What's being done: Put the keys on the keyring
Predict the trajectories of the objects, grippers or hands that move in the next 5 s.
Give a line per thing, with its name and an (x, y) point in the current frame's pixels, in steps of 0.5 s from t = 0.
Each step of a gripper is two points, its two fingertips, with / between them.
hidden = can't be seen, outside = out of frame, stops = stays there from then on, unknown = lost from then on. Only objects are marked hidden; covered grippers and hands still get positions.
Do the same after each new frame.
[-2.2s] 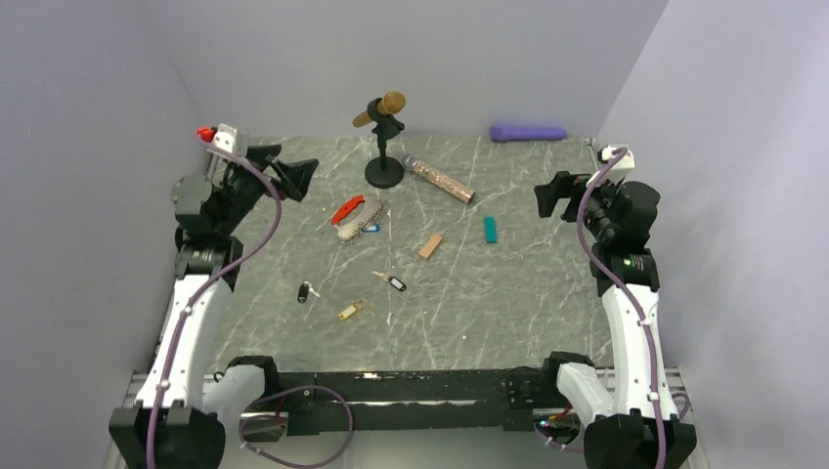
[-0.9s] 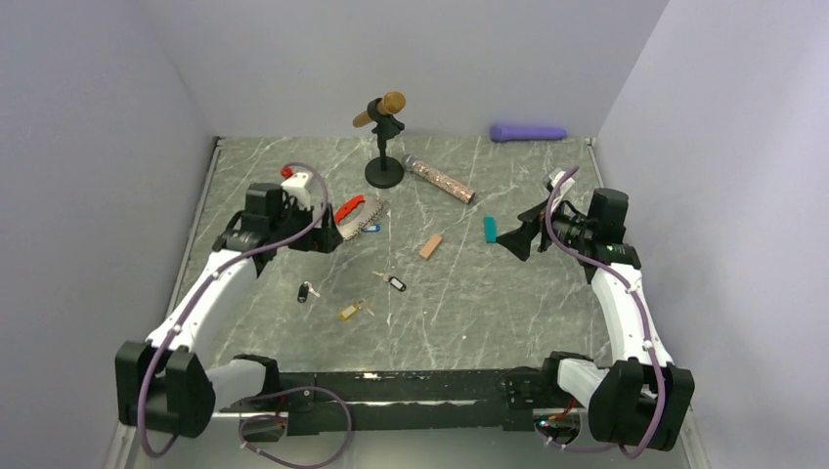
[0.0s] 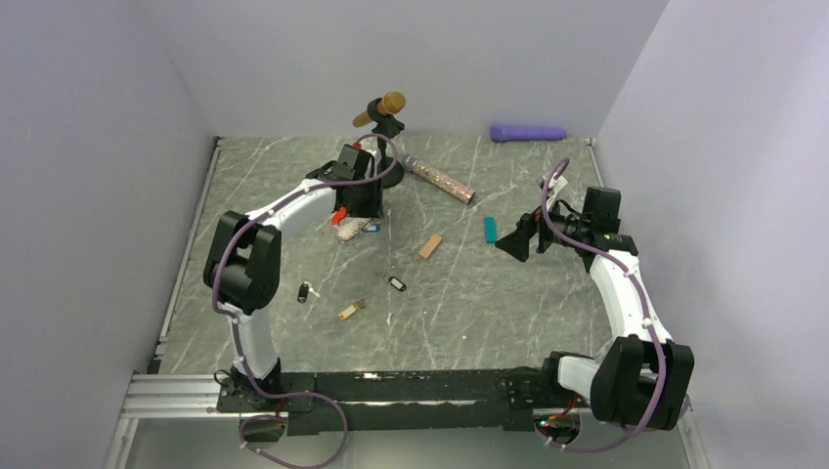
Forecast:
key with black tag: (394, 281) (394, 281) (394, 281) (394, 281) (394, 281) (394, 281) (394, 281) (413, 284) (436, 286) (443, 293) (444, 298)
robot's left gripper: (368, 216)/(381, 217) (345, 228)/(366, 233) (265, 246)/(305, 249) (247, 245)/(289, 244) (246, 244)/(288, 243) (248, 243)/(290, 243) (249, 243)/(291, 243) (299, 234)/(332, 249) (388, 269)/(393, 287) (431, 284)/(436, 304) (438, 284)/(441, 296)
robot's right gripper: (496, 242)/(516, 224) (475, 284)/(478, 250) (408, 295)/(399, 279) (387, 287)/(384, 279) (391, 288)/(388, 281) (387, 284)/(386, 279) (384, 281)/(384, 281) (400, 267)/(400, 267) (433, 280)/(433, 280) (444, 289)/(444, 289) (445, 292)/(445, 292)

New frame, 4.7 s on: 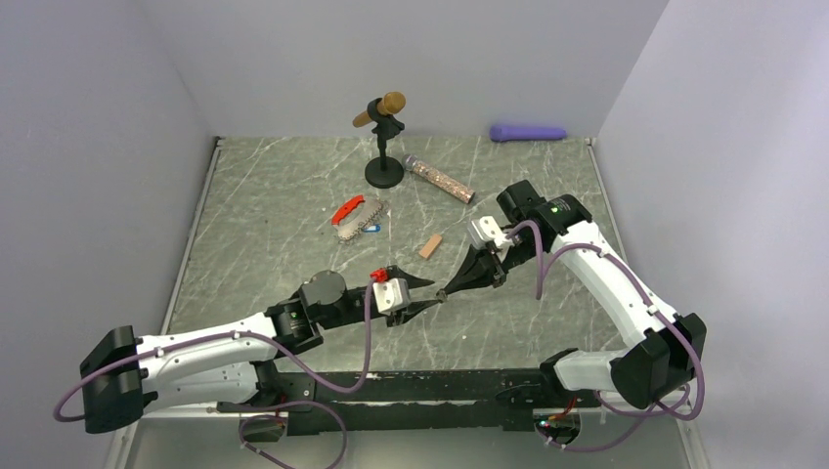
robot's left gripper: (434, 283)/(438, 300) (438, 285)/(440, 294) (439, 288)/(441, 296) (443, 289)/(444, 294) (444, 291)/(444, 291) (433, 286)/(433, 286) (436, 283)/(436, 283) (429, 293)/(429, 293) stops

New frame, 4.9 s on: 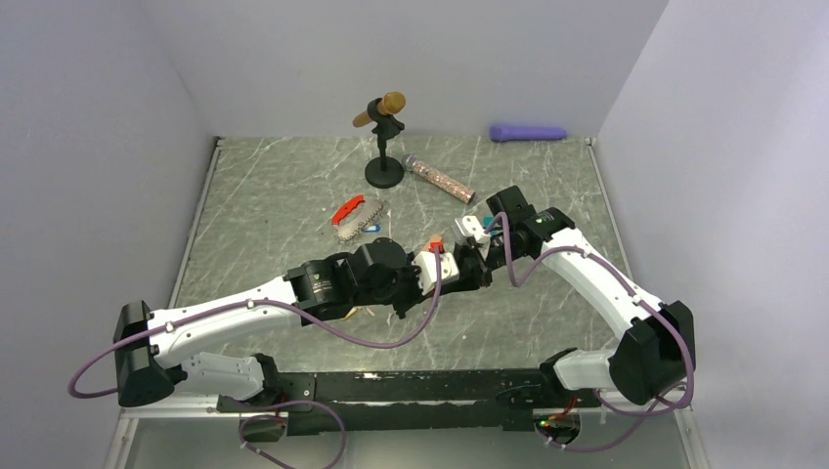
key with black tag: hidden hidden (435, 303) (458, 299) (474, 299) (482, 300) (469, 293) (459, 288) stops
robot's left gripper: (433, 293)/(433, 293) (433, 293)/(433, 293) (428, 283)/(434, 298) (376, 269)/(391, 290) (370, 271)/(385, 291) (360, 275)/(376, 295) (351, 275)/(368, 296) stops
robot's right gripper: (436, 293)/(434, 289) (436, 294)/(435, 291) (436, 295)/(436, 295) (455, 297)/(455, 297) (492, 293)/(492, 293) (478, 294)/(478, 294) (456, 287)/(456, 287) (449, 282)/(449, 282) stops

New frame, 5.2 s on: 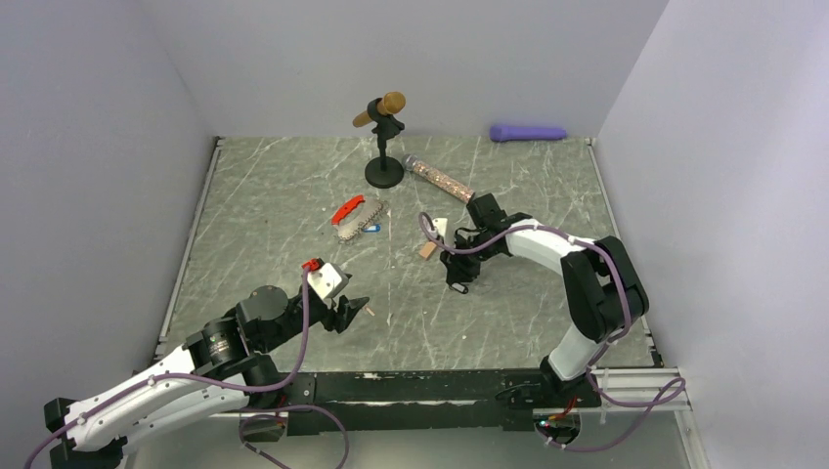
robot's left gripper: (351, 276)/(368, 297) (344, 268)/(371, 295) (325, 236)/(356, 247) (339, 214)/(363, 222) (352, 217)/(367, 218) (366, 204)/(380, 205) (368, 202)/(377, 202) (368, 197)/(374, 195) (371, 195)/(377, 193) (364, 208)/(370, 207) (336, 218)/(346, 227)
robot's right gripper: (447, 282)/(448, 276) (447, 278)/(449, 267) (475, 248)/(481, 228) stops

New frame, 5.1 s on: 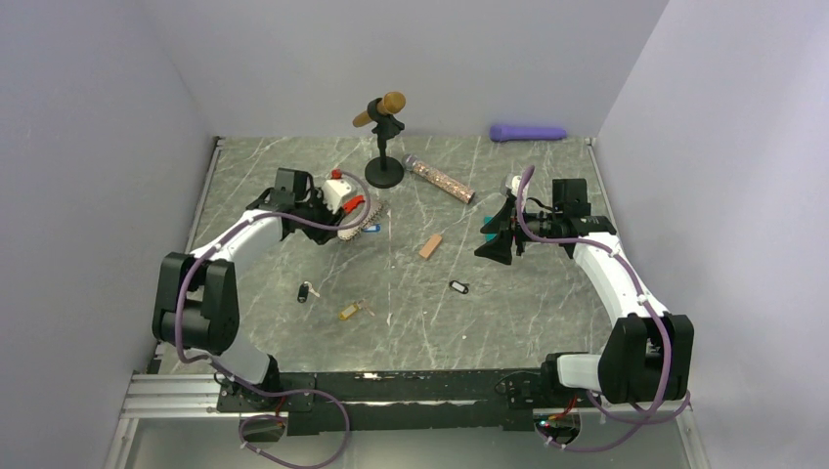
red-handled keyring with blue tag: (358, 218) (358, 218) (358, 218) (358, 218) (358, 218) (358, 218) (358, 218) (360, 216) (361, 218) (361, 227) (362, 250)
robot's left gripper: (327, 225)/(336, 235) (329, 232)/(334, 243) (337, 234)/(340, 244) (330, 230)/(333, 241) (327, 231)/(331, 241) (333, 233)/(336, 240) (331, 229)/(333, 238) (337, 229)/(338, 237) (339, 236)/(339, 236) (346, 220)/(346, 220) (359, 226)/(359, 226)
robot's right gripper: (475, 251)/(480, 231) (475, 255)/(480, 235) (475, 256)/(480, 236) (475, 256)/(480, 236) (475, 256)/(480, 236) (475, 256)/(480, 236) (475, 256)/(480, 236) (475, 257)/(480, 237) (475, 257)/(479, 237) (473, 266)/(472, 241) (424, 260)/(414, 229)

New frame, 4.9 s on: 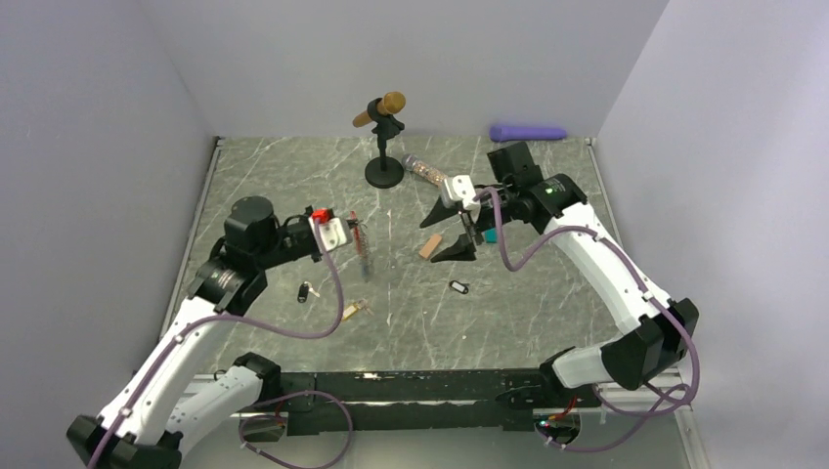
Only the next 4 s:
red-handled keyring with blue tag: (360, 245) (375, 289) (403, 261) (404, 282) (398, 289) (403, 294) (400, 286) (392, 270) (385, 284)
robot's left gripper: (357, 223)/(357, 223) (382, 252)/(382, 252) (395, 260)/(395, 260) (398, 260)/(398, 260) (398, 260)/(398, 260) (399, 261)/(399, 262) (399, 260)/(399, 264) (397, 262)/(397, 262) (386, 276)/(386, 276)
robot's right gripper: (431, 259)/(421, 227) (411, 259)/(401, 233) (405, 264)/(398, 248) (401, 263)/(398, 254) (400, 262)/(397, 257) (398, 260)/(398, 260) (399, 260)/(399, 260) (402, 267)/(396, 251) (422, 270)/(411, 241)

